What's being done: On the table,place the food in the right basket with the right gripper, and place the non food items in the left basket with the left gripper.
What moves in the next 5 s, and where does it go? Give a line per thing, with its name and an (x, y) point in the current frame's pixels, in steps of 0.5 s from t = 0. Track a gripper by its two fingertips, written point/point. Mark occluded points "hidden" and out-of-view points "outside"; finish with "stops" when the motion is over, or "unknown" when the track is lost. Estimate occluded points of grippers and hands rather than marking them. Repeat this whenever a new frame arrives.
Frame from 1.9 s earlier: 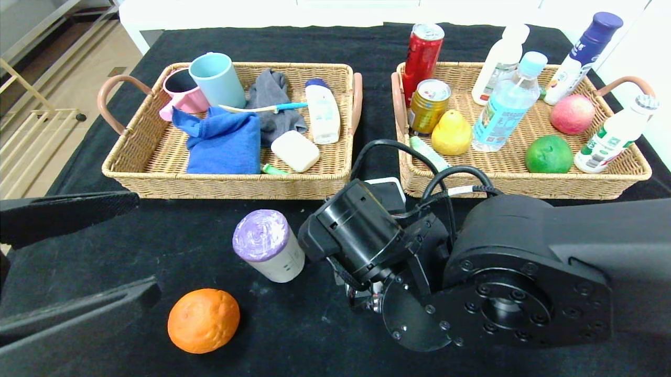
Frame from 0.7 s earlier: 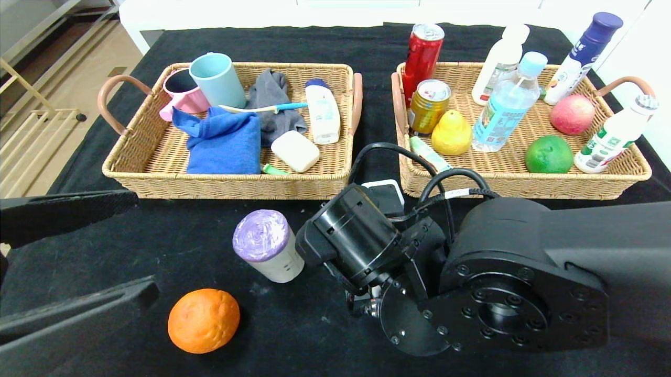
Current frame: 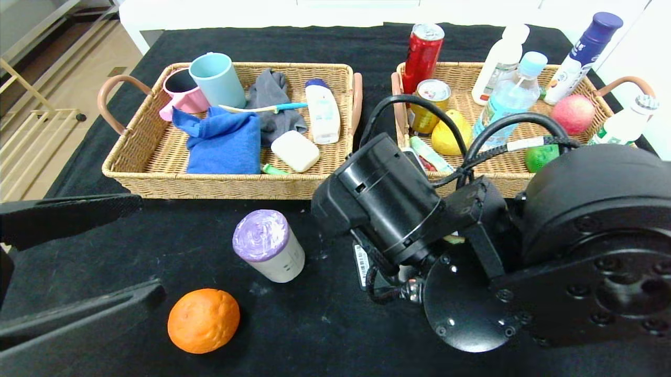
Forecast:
small cream card box: hidden (364, 173) (340, 130) (332, 120) (324, 110) (318, 106) (315, 113) (312, 121) (311, 133) hidden (310, 134)
right gripper: (363, 231)/(398, 217) (345, 182)/(383, 170) (322, 136)/(358, 127) (314, 127)/(349, 118) (307, 117)/(341, 109) (301, 114)/(335, 105) (299, 120)/(332, 110) (292, 124)/(335, 112) (282, 123)/(344, 108) (284, 113)/(349, 98) (314, 136)/(378, 110)

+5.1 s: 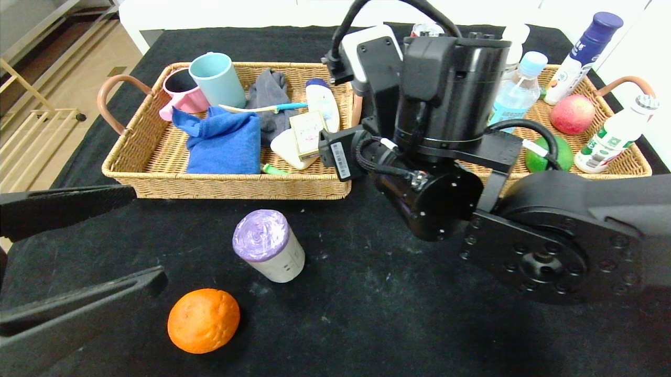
left gripper: (135, 191)/(166, 274) (130, 189)/(167, 264) (131, 189)/(171, 261) (136, 192)/(178, 264) (133, 190)/(180, 257) (134, 181)/(191, 241) (146, 181)/(209, 229) (143, 178)/(210, 225) (187, 180)/(252, 230) (232, 184)/(286, 232) (250, 190)/(295, 236)
right gripper: (319, 139)/(382, 112) (381, 190)/(434, 153) (422, 225)/(460, 177) (460, 255)/(485, 199) (492, 270)/(512, 208) (503, 271)/(524, 208) (511, 273)/(531, 207) (514, 273)/(534, 206) (520, 275)/(539, 206) stops

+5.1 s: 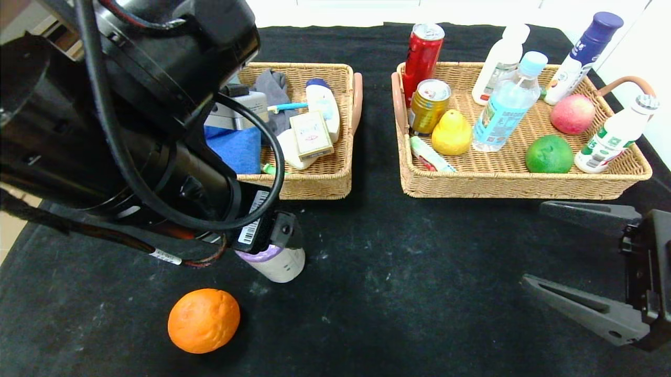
purple trash bag roll: (269, 246) (269, 246) (269, 246) (269, 246) (269, 246) (270, 246) (271, 247) (272, 247) (266, 236) (257, 192) (252, 129)
left gripper: (252, 191)/(296, 237) (256, 200)/(303, 247) (257, 212)/(304, 260) (257, 220)/(307, 268) (259, 227)/(306, 271) (262, 233)/(300, 268) (262, 233)/(298, 269) (261, 233)/(295, 269) (254, 224)/(287, 259) (252, 184)/(281, 218) (256, 124)/(278, 155)
right gripper: (522, 280)/(540, 207) (519, 286)/(537, 209) (519, 289)/(536, 211) (520, 291)/(536, 211) (519, 293)/(536, 211) (518, 294)/(532, 213) (513, 297)/(529, 215) (509, 299)/(526, 217) (506, 302)/(522, 220) (504, 305)/(519, 223) (503, 307)/(519, 225)

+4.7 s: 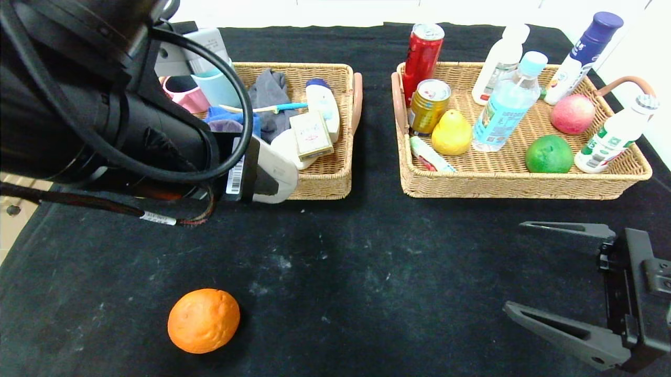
purple trash bag roll: (253, 161) (252, 100) (251, 67) (256, 68) (263, 84) (271, 136) stops
left gripper: (253, 156)/(278, 190) (259, 95)/(279, 124) (261, 64)/(280, 92) (266, 66)/(285, 93) (265, 70)/(288, 99) (248, 66)/(291, 105) (244, 70)/(292, 107) (230, 91)/(279, 133) (208, 147)/(260, 196) (190, 215)/(248, 270) (175, 263)/(240, 319)

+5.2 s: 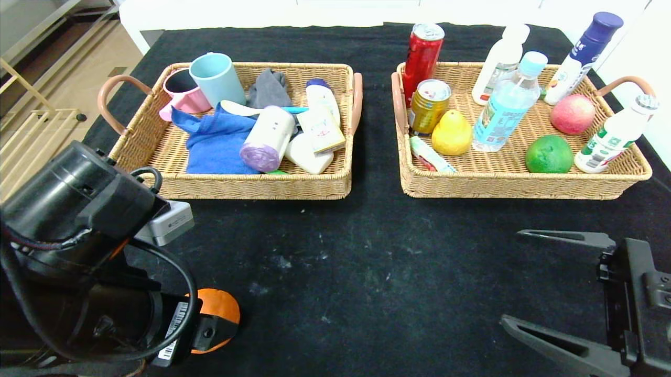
orange: (203, 320) (203, 320) (203, 320) (203, 320) (204, 319) (205, 319) (202, 312) (214, 289) (296, 252) (369, 237) (414, 236)
left gripper: (171, 274)/(237, 331) (172, 286)/(240, 341) (172, 286)/(237, 340) (174, 286)/(234, 338) (182, 294)/(220, 339) (183, 294)/(221, 339) (180, 286)/(218, 331) (196, 262)/(233, 314) (281, 226)/(313, 277) (361, 210)/(392, 258) (408, 212)/(438, 254)
right gripper: (500, 319)/(516, 234) (500, 324)/(516, 235) (500, 326)/(515, 237) (499, 328)/(514, 238) (499, 328)/(514, 238) (499, 329)/(514, 239) (499, 330)/(514, 240) (500, 326)/(516, 237) (520, 318)/(537, 225) (545, 302)/(564, 213) (583, 292)/(602, 199)

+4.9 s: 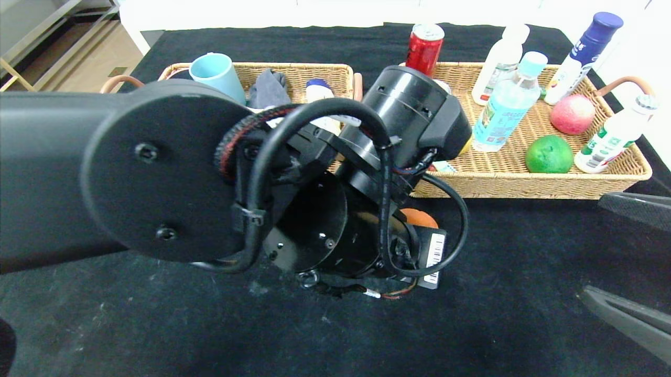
orange: (411, 235) (433, 248) (437, 265) (443, 274) stops
left gripper: (405, 210)/(435, 252) (426, 224)/(458, 265) (431, 242)/(462, 281) (437, 251)/(468, 289) (424, 241)/(482, 295) (422, 224)/(493, 290) (347, 229)/(415, 278) (280, 232)/(344, 272) (251, 218)/(311, 261) (236, 202)/(295, 241) (235, 206)/(293, 246)
right gripper: (580, 293)/(599, 200) (602, 283)/(620, 190) (599, 282)/(617, 190) (590, 285)/(609, 195) (592, 286)/(611, 194) (621, 287)/(637, 187) (597, 288)/(615, 197) (566, 289)/(587, 208) (540, 290)/(563, 217) (524, 293)/(548, 224) (505, 277)/(538, 221)

